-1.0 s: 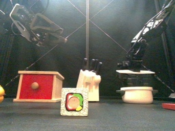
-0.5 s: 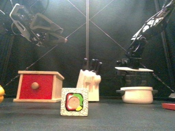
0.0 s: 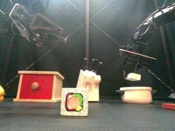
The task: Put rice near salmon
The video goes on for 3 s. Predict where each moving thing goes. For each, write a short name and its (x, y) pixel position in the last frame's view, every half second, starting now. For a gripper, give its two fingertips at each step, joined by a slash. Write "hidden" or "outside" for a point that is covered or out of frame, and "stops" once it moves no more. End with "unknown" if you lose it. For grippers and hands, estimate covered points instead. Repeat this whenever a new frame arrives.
white rice block: (133, 77) (136, 68) (146, 66) (161, 81) (164, 90) (163, 92) (169, 99)
right gripper: (125, 79)/(136, 78) (126, 70)/(140, 70) (132, 70)/(149, 70) (142, 87)/(163, 85) (145, 96)/(166, 93) (144, 98)/(167, 95) (149, 105)/(172, 101)

